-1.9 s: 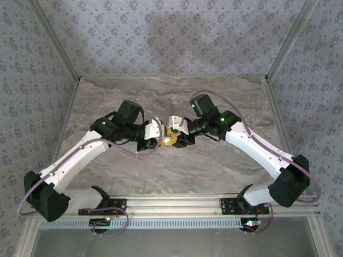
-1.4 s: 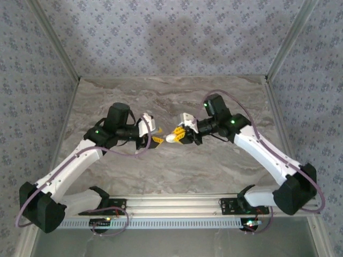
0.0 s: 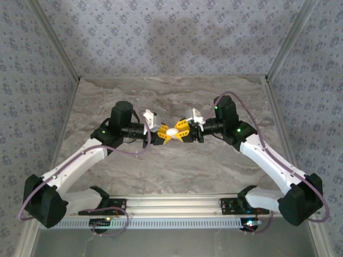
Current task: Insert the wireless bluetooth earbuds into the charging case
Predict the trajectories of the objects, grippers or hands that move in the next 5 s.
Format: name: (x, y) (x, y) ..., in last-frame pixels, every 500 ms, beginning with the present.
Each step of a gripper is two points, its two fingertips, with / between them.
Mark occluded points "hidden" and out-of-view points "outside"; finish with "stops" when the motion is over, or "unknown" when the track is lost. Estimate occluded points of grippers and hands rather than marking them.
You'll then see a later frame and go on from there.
white charging case: (172, 132) (170, 135) (167, 137) (168, 137) (169, 136) (170, 133) (170, 132) (169, 134) (167, 136) (166, 137) (168, 133)
robot's left gripper: (171, 133)/(171, 137) (165, 137)/(166, 141) (164, 139)/(164, 143) (165, 136)/(166, 140) (165, 135)/(166, 139) (162, 129)/(164, 140) (166, 125)/(167, 137) (167, 130)/(167, 134) (163, 134)/(164, 137) (163, 135)/(163, 140) (162, 128)/(164, 139)
robot's right gripper: (175, 135)/(175, 130) (173, 140)/(173, 129) (168, 142)/(167, 135) (170, 137)/(170, 134) (171, 140)/(170, 133) (174, 135)/(173, 132) (172, 132)/(172, 128) (171, 134)/(170, 128) (169, 139)/(169, 129) (167, 138)/(167, 135) (172, 134)/(171, 131)

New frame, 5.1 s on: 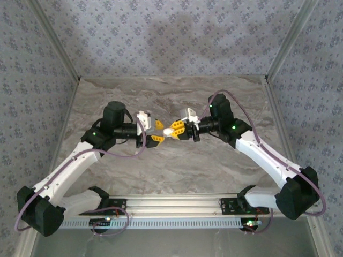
robot's left gripper: (163, 128)/(164, 138) (165, 130)/(165, 137) (165, 130)/(166, 138) (166, 133)/(166, 137) (165, 134)/(165, 137) (164, 134)/(165, 138) (164, 135)/(165, 138) (165, 135)/(166, 139) (167, 132)/(167, 135) stops
robot's right gripper: (171, 133)/(171, 130) (170, 134)/(169, 131) (169, 134)/(169, 131) (169, 136)/(168, 127) (171, 131)/(170, 121) (171, 127)/(172, 118) (192, 124)/(194, 116) (214, 128)/(217, 121) (222, 131)/(222, 124) (221, 131)/(219, 125) (219, 133)/(217, 127)

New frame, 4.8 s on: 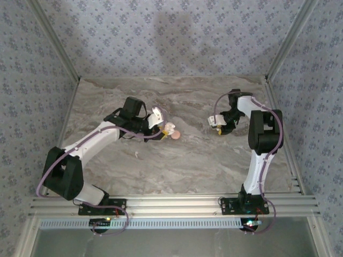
white charging case: (169, 128) (168, 128) (168, 128) (169, 127) (176, 128) (181, 125) (183, 123) stops
white earbud: (218, 130) (218, 130) hidden hidden (200, 128) (194, 125) (189, 124) (186, 124) (185, 123) stops
robot's left gripper: (166, 131)/(167, 134) (165, 131)/(166, 133) (165, 131)/(166, 133) (167, 130)/(168, 132) (174, 132)/(175, 135) (181, 128)/(182, 131) (182, 126)/(183, 129) stops
robot's right gripper: (219, 133)/(217, 127) (219, 132)/(217, 128) (219, 131)/(218, 129) (213, 126)/(212, 123) (198, 124)/(198, 122) (193, 120)/(194, 118) (190, 119)/(192, 118) (187, 120)/(188, 118) stops

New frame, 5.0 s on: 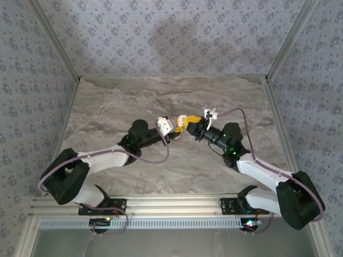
robot's right gripper: (185, 120)/(187, 118) (185, 119)/(189, 117) (185, 119)/(192, 114) (191, 116)/(197, 112) (188, 118)/(194, 115) (186, 118)/(193, 116) (186, 119)/(192, 117) (188, 115)/(190, 114) (186, 118)/(187, 117) (185, 121)/(185, 121) (184, 123)/(185, 123)

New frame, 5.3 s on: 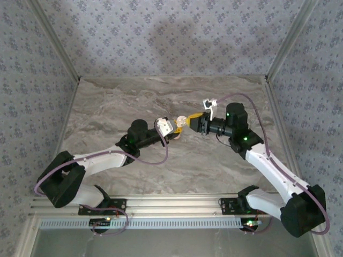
white charging case: (182, 122) (182, 122) (182, 122) (182, 122) (181, 123) (181, 123) (181, 123) (157, 111) (135, 111) (114, 115) (110, 116)
white earbud: (183, 123) (183, 123) (183, 123) (183, 123) (182, 124) (182, 124) (182, 124) (159, 111) hidden hidden hidden
robot's left gripper: (180, 124)/(182, 127) (180, 124)/(182, 127) (180, 124)/(182, 127) (180, 125)/(181, 128) (180, 126)/(181, 129) (180, 126)/(181, 129) (180, 126)/(181, 129) (160, 114)/(162, 115) (124, 114)/(127, 114) (112, 120)/(114, 119) (112, 120)/(114, 119)
robot's right gripper: (186, 120)/(189, 118) (189, 115)/(192, 116) (187, 118)/(189, 119) (187, 120)/(189, 120) (187, 123)/(188, 123) (186, 122)/(187, 122) (184, 121)/(187, 121) (181, 121)/(185, 121) (150, 140)/(156, 139) (137, 152)/(145, 151) (134, 155)/(141, 153)

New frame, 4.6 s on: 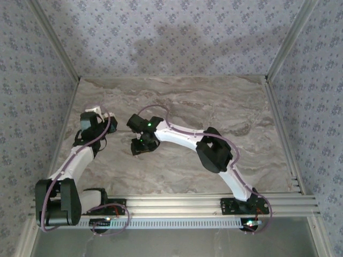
white charging case: (110, 116) (110, 116) (110, 116) (112, 116) (115, 117) (116, 117) (116, 117) (117, 117) (117, 117) (121, 116) (145, 116)
white earbud: (137, 155) (137, 155) (137, 155) (148, 156) (161, 157) (167, 157) (167, 157) (167, 157) (168, 157) (170, 155) hidden
robot's left gripper: (112, 120)/(114, 119) (112, 120)/(114, 119) (111, 120)/(114, 119) (112, 120)/(114, 119) (116, 121)/(119, 120) (118, 121)/(120, 120) (117, 121)/(120, 120) (117, 121)/(120, 120) (117, 121)/(120, 120) (121, 119)/(123, 119) (146, 120)/(148, 120)
robot's right gripper: (137, 153)/(144, 152) (134, 156)/(141, 154) (136, 154)/(141, 153) (145, 153)/(149, 153) (168, 157)/(174, 156) (165, 149)/(172, 147) (164, 154)/(170, 152) (165, 156)/(171, 154) (167, 157)/(171, 155) (168, 155)/(172, 155) (174, 130)/(177, 130)

